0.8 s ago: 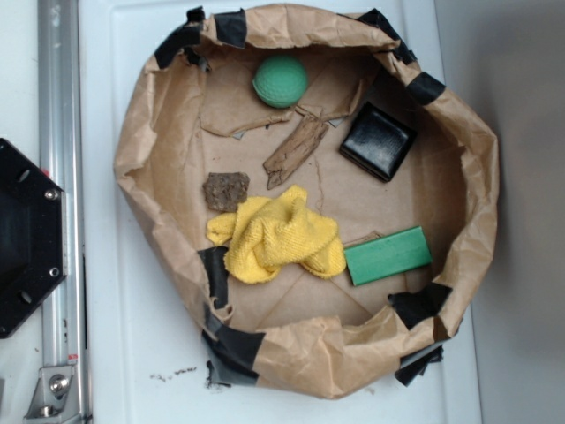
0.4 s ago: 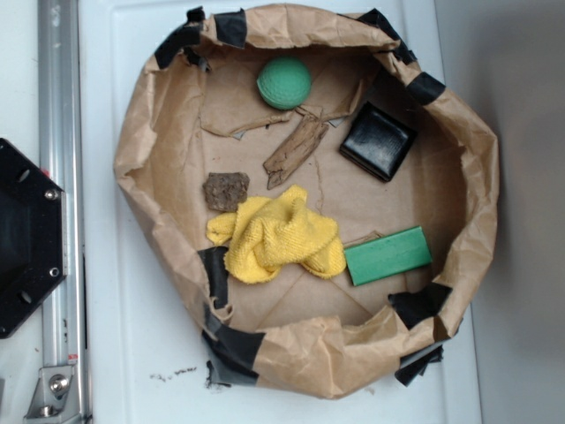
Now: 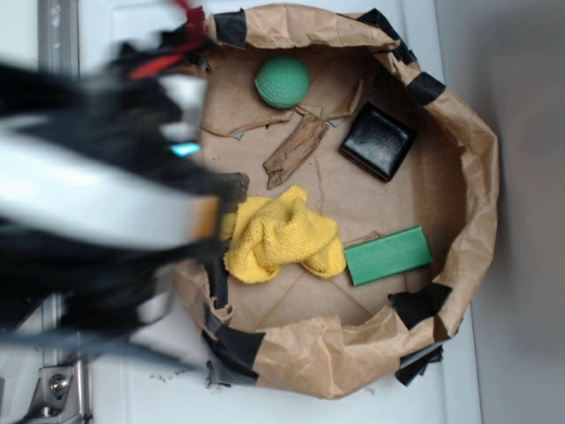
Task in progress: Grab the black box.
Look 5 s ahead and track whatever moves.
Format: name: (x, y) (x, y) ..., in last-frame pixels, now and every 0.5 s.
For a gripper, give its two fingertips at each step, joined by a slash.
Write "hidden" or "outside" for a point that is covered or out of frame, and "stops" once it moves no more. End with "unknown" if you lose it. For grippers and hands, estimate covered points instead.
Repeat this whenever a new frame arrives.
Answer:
black box: (378, 141) (378, 141) (378, 141) hidden (375, 142) (379, 142) (383, 153) (388, 168) stops
black robot gripper: (159, 296)/(184, 97) (235, 230)/(292, 79) (270, 211)/(325, 75) (309, 201)/(354, 88) (309, 169)/(347, 69) (317, 156)/(347, 57) (330, 185)/(361, 83) (323, 197)/(355, 93) (301, 195)/(334, 78) (285, 198)/(316, 67) (287, 196)/(313, 62)

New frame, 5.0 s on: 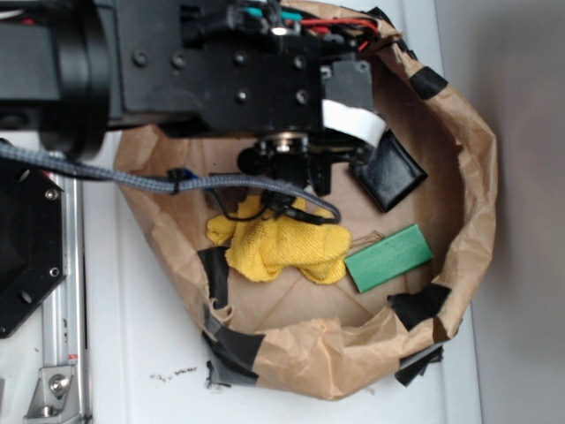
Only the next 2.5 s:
yellow cloth: (281, 238) (281, 238) (284, 235) (286, 231) (292, 227) (298, 223)
black robot gripper: (287, 196)/(313, 62) (305, 210)/(309, 73) (309, 209)/(331, 85) (313, 208)/(353, 97) (326, 207)/(373, 105) (338, 206)/(388, 110)

